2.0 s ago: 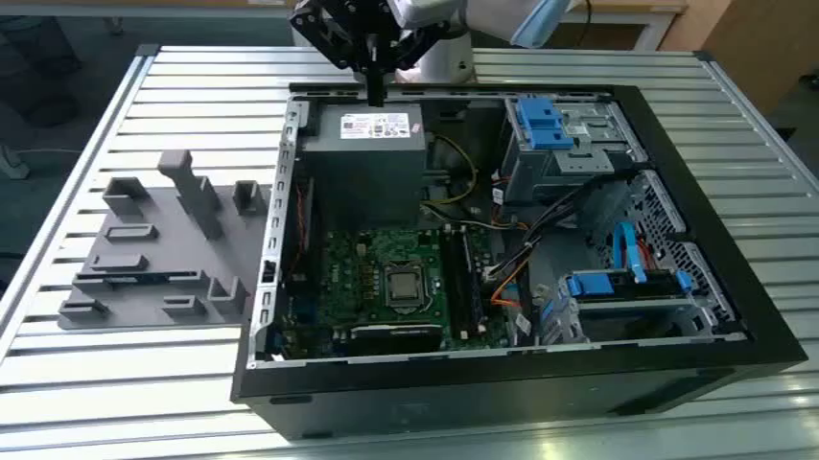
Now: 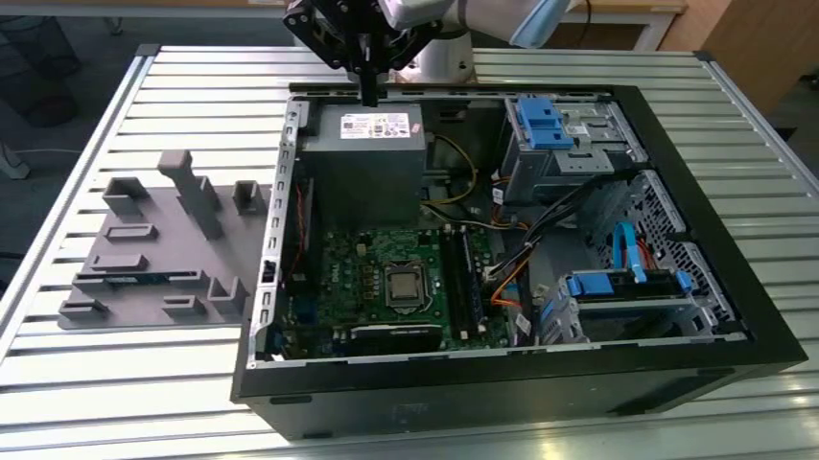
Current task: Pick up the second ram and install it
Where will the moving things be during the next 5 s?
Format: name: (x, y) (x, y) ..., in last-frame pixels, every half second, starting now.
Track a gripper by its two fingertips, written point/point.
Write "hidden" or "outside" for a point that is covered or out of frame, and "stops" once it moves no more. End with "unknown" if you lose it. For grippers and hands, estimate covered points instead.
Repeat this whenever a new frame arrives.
gripper: (372, 111)/(371, 111) (370, 111)/(369, 111) (368, 111)/(367, 111) (366, 111)/(365, 111) (364, 111)/(363, 111) (361, 111)/(361, 111) (360, 111)/(359, 111) (358, 112)/(357, 112) (356, 112)/(355, 112) stops

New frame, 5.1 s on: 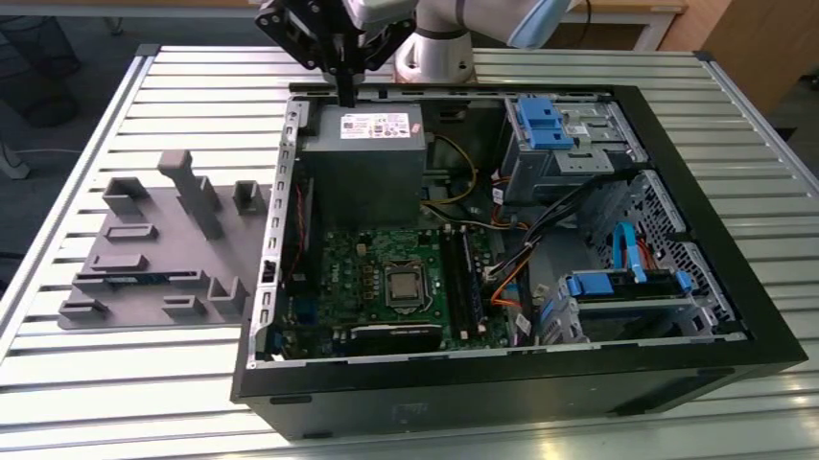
gripper: (350, 112)/(350, 112) (348, 112)/(348, 112) (347, 112)/(346, 112) (345, 112)/(345, 112) (344, 112)/(343, 112) (342, 112)/(341, 112) (340, 112)/(339, 112) (338, 112)/(338, 112) stops

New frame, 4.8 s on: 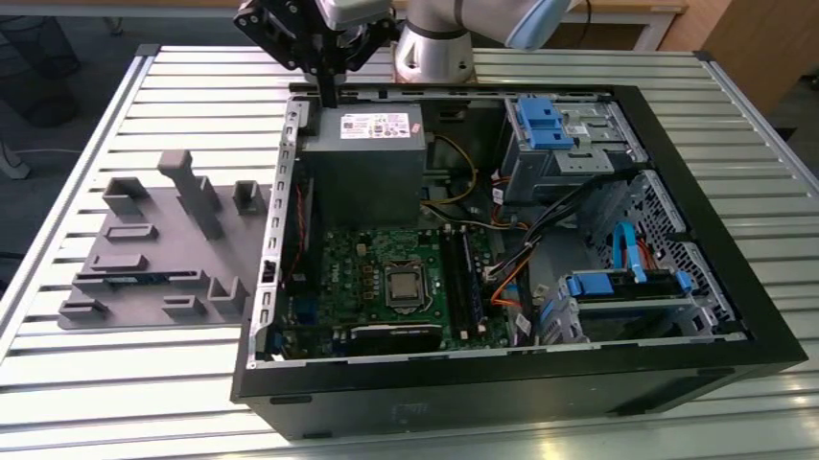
gripper: (334, 112)/(333, 112) (331, 112)/(331, 112) (329, 113)/(328, 113) (327, 113)/(327, 113) (325, 113)/(325, 113) (323, 113)/(323, 113) (322, 113)/(321, 113) stops

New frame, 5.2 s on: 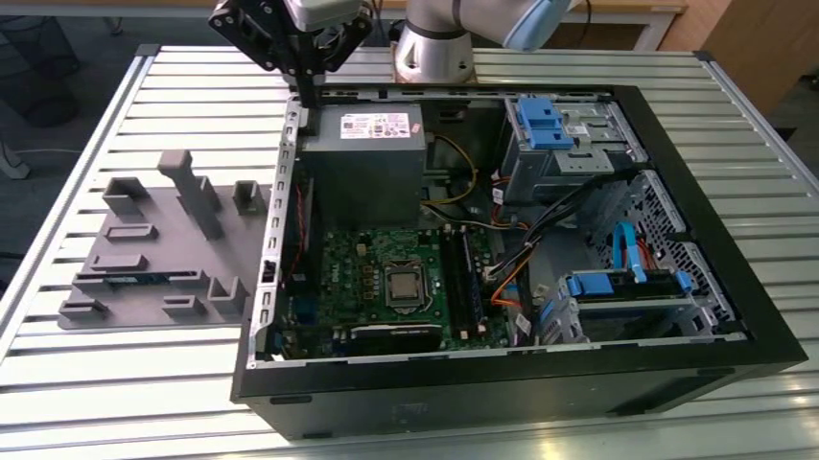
gripper: (315, 113)/(314, 113) (313, 113)/(312, 113) (311, 113)/(310, 113) (309, 114)/(308, 114) (306, 114)/(306, 114) (304, 114)/(304, 114) (302, 114)/(302, 114) (301, 114)/(300, 114) stops

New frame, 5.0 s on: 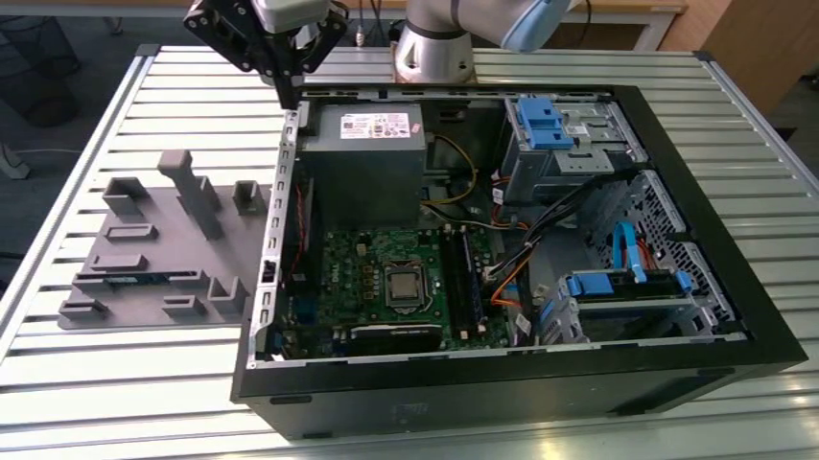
gripper: (295, 114)/(294, 114) (293, 115)/(293, 115) (291, 115)/(291, 115) (290, 115)/(289, 115) (288, 115)/(287, 115) (285, 115)/(284, 115) (283, 115)/(283, 115) (281, 115)/(281, 115) stops

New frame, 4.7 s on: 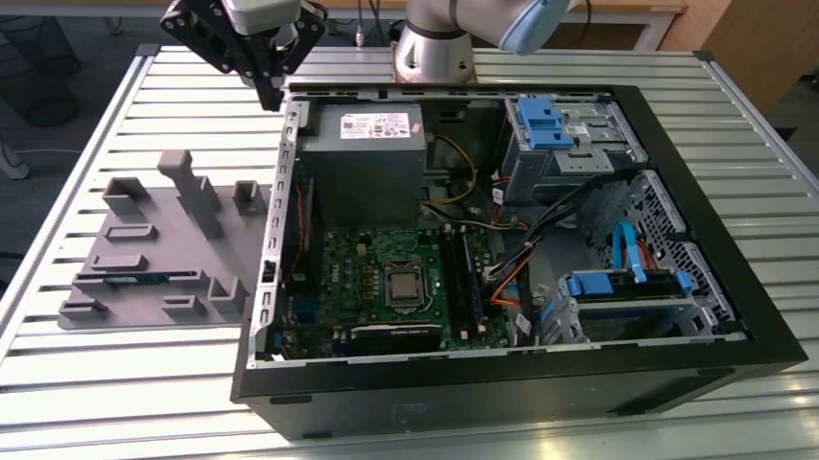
gripper: (277, 116)/(277, 116) (275, 116)/(275, 116) (274, 116)/(273, 116) (272, 116)/(271, 116) (270, 116)/(269, 116) (267, 116)/(266, 116) (264, 116)/(263, 116) (260, 117)/(259, 117) (254, 117)/(253, 117) (249, 117)/(248, 117) (244, 117)/(243, 117)

